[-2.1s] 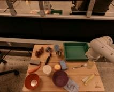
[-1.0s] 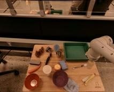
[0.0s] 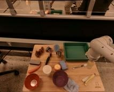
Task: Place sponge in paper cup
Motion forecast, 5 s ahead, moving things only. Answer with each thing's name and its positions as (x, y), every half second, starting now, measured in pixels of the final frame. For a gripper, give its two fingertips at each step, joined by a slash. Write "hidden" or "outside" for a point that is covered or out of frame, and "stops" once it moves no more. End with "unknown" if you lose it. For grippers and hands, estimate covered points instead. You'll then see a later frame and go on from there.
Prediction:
robot's right gripper: (89, 67)/(86, 54) (89, 67)/(86, 54) (89, 67)/(86, 54) (86, 66)/(82, 53) (83, 67)/(78, 54) (80, 68)/(73, 56) (78, 68)/(70, 56) (75, 68)/(66, 57) (73, 68)/(64, 58) (72, 67)/(62, 59) (71, 67)/(61, 59)

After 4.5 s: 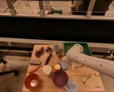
robot's right gripper: (72, 67)/(62, 59) (71, 67)/(61, 59) (71, 66)/(60, 60) (70, 66)/(59, 60) (69, 64)/(58, 60) (69, 64)/(58, 61) (69, 64)/(58, 62) (69, 65)/(58, 62) (68, 65)/(58, 62) (64, 64)/(61, 63) (63, 63)/(62, 63)

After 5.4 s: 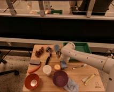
blue sponge: (64, 64) (63, 63) (63, 64) (62, 67) (58, 69) (56, 70) (53, 72) (51, 72) (49, 72) (48, 71) (46, 70)
robot's right gripper: (63, 62)/(62, 61) (63, 60)/(62, 60) (62, 60)/(62, 60) (62, 63)/(61, 63) (58, 65)/(57, 65) (54, 67)/(54, 67) (52, 68)/(52, 68) (50, 69)/(49, 69) (47, 69)/(47, 69) (45, 68)/(44, 68) (45, 66)/(44, 66)

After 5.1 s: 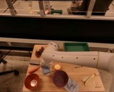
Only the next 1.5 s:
robot's right gripper: (45, 66)/(44, 66) (46, 66)/(45, 66) (49, 66)/(44, 65) (53, 67)/(41, 64)

